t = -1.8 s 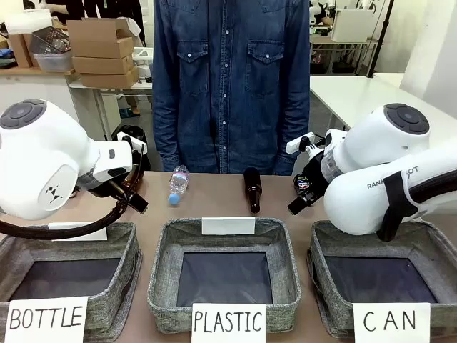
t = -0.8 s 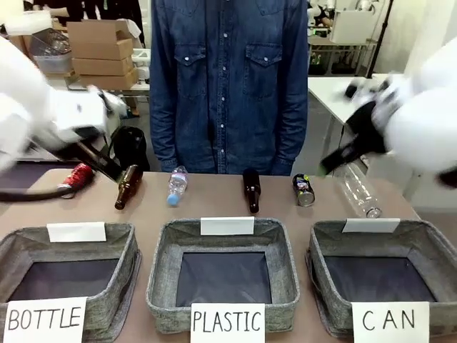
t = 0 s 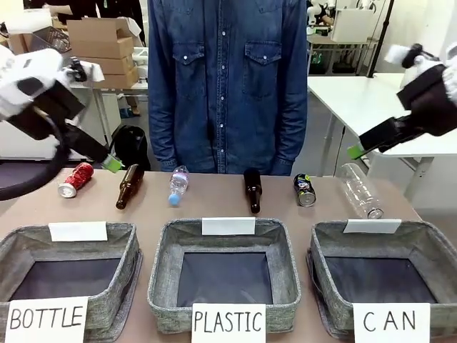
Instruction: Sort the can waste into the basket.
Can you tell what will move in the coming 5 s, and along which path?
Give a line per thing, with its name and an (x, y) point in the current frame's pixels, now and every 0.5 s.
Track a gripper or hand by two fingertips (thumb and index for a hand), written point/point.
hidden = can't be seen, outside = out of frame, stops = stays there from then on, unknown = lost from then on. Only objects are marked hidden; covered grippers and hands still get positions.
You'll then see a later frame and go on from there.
brown glass bottle: (129, 186) (129, 186) (129, 186) (129, 186) (129, 186) (172, 139) (211, 66) (209, 54) (114, 188) (76, 264) (67, 274)
hand on the left: outside outside outside outside (144, 184)/(123, 188) (182, 129)/(177, 149) (207, 63)/(214, 74) (198, 54)/(207, 57) (123, 172)/(108, 194) (95, 259)/(71, 278) (109, 208)/(99, 216)
robot's left gripper: (114, 168)/(97, 156) (48, 139)/(60, 162) (31, 128)/(44, 159) stops
robot's right gripper: (378, 150)/(352, 152) (424, 160)/(433, 125) (435, 165)/(443, 123) (420, 170)/(413, 136) (369, 163)/(349, 143) (359, 166)/(337, 148) (317, 178)/(292, 170) (317, 187)/(292, 182) (312, 190)/(293, 188) (306, 194)/(300, 193) (309, 195)/(298, 194)

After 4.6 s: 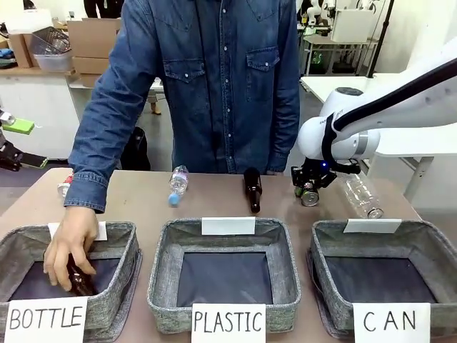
black Pepsi can: (307, 190) (307, 190) (371, 197) (424, 208) (429, 226) (403, 260) (375, 293) stops
brown glass bottle: (74, 274) (66, 274) (59, 277) stops
large clear plastic bottle: (360, 191) (360, 191) (360, 191) (360, 191) (360, 191) (360, 191) (360, 191) (360, 191) (312, 148) (265, 104) (246, 50)
hand on the left: (94, 272)/(69, 289) (113, 191)/(107, 197) outside outside outside outside outside outside outside outside outside
hand on the right: outside outside outside outside outside outside outside (303, 146)/(307, 158) (292, 120)/(290, 138) (281, 94)/(273, 118) (268, 63)/(258, 75)
robot's right gripper: (311, 195)/(297, 193) (309, 195)/(298, 194) (337, 180)/(325, 178) (419, 217)/(418, 222) (422, 237)/(433, 247) (421, 226)/(442, 244) (419, 220)/(442, 241) (410, 197)/(433, 186) (405, 152)/(417, 109) (404, 156)/(416, 111) (405, 156)/(418, 113)

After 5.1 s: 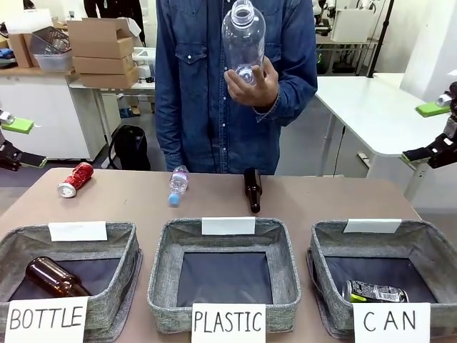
red soda can: (76, 180) (76, 180) (76, 180) (76, 180) (76, 180) (76, 180) (75, 180) (72, 179) (70, 178) (62, 171) (53, 163)
brown glass bottle: (253, 189) (253, 189) (253, 189) (253, 189) (253, 189) (253, 189) (253, 189) (253, 189) (253, 189) (242, 134) (230, 66)
large clear plastic bottle: (243, 41) (217, 159) (221, 224) (224, 276) stops
hand on the right: (266, 58)/(256, 67) (231, 138)/(239, 170) (235, 186)/(248, 212) (238, 224)/(255, 245) outside outside outside outside (247, 174)/(255, 189) (245, 126)/(246, 138) (243, 66)/(235, 75)
robot's left gripper: (31, 130)/(44, 161) (53, 140)/(50, 159) (49, 162)/(21, 156) (41, 164)/(10, 156) (59, 164)/(33, 157) (84, 168)/(64, 163) (87, 179)/(68, 174) (85, 183)/(68, 180) (78, 184)/(74, 183) (81, 184)/(73, 182) (76, 176)/(69, 174)

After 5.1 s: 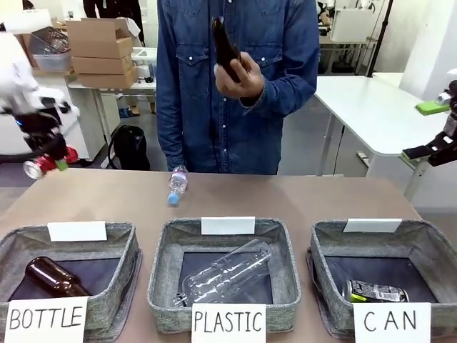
red soda can: (51, 161) (6, 142) (1, 158) (21, 148) hidden hidden hidden hidden (111, 181) (283, 238) (380, 237)
brown glass bottle: (57, 278) (57, 278) (57, 278) (57, 278) (57, 278) (52, 281) (44, 287) (37, 292) stops
brown glass bottle: (227, 52) (232, 49) (226, 48) (169, 66) (111, 201) (83, 260) (75, 268) (69, 274) stops
hand on the left: outside (209, 137)/(211, 146) (235, 40)/(231, 64) (186, 66)/(163, 67) (129, 196)/(100, 209) (127, 223)/(102, 236) (160, 179)/(149, 187) (181, 153)/(176, 158) outside outside outside
hand on the right: (242, 54)/(233, 62) (248, 54)/(238, 60) (241, 54)/(232, 59) (248, 165)/(246, 173) (264, 177)/(266, 187) (268, 183)/(272, 194) (265, 185)/(269, 196) (262, 185)/(266, 195) (260, 182)/(265, 193) (261, 184)/(266, 194) outside
robot's left gripper: (68, 171)/(60, 170) outside/(1, 157) outside (14, 173)/(24, 163) outside outside outside outside (107, 204)/(125, 188) (300, 266)/(299, 249) (398, 261)/(390, 246)
robot's right gripper: (406, 155)/(419, 112) (406, 155)/(419, 111) (406, 155)/(419, 111) (406, 155)/(419, 111) (406, 155)/(419, 111) (406, 155)/(419, 111) (406, 155)/(419, 111) (406, 155)/(419, 111) (446, 156)/outside outside outside

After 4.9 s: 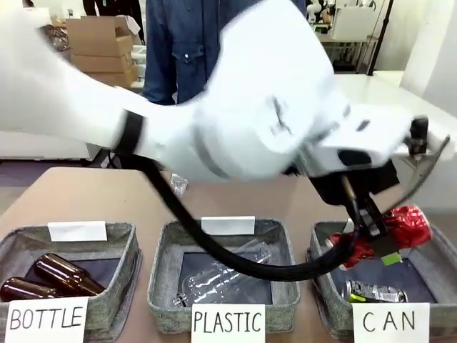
red soda can: (379, 237) (383, 236) (387, 228) (376, 249) (376, 262) stops
small plastic bottle with blue cap: (178, 184) (178, 184) (187, 176) (220, 78) (229, 45) (229, 59) (229, 82) (223, 130) (209, 214) (201, 264) (201, 264)
hand on the left: outside (187, 171)/(167, 179) (196, 168)/(177, 180) (212, 72)/(211, 76) (216, 39)/(224, 40) (217, 50)/(225, 53) (218, 69)/(223, 76) (218, 109)/(218, 120) (214, 178)/(208, 196) (205, 206)/(196, 223) (189, 171)/(181, 175)
robot's left gripper: (394, 260)/(386, 244) (398, 261)/(391, 245) (401, 246)/(394, 229) (411, 244)/(397, 216) (404, 251)/(389, 217) (299, 192)/(292, 161) (91, 145)/(87, 138) (24, 119)/(17, 144) (32, 123)/(29, 155) stops
robot's right gripper: outside outside outside outside outside outside outside (400, 144)/(408, 96) (387, 135)/(391, 85) stops

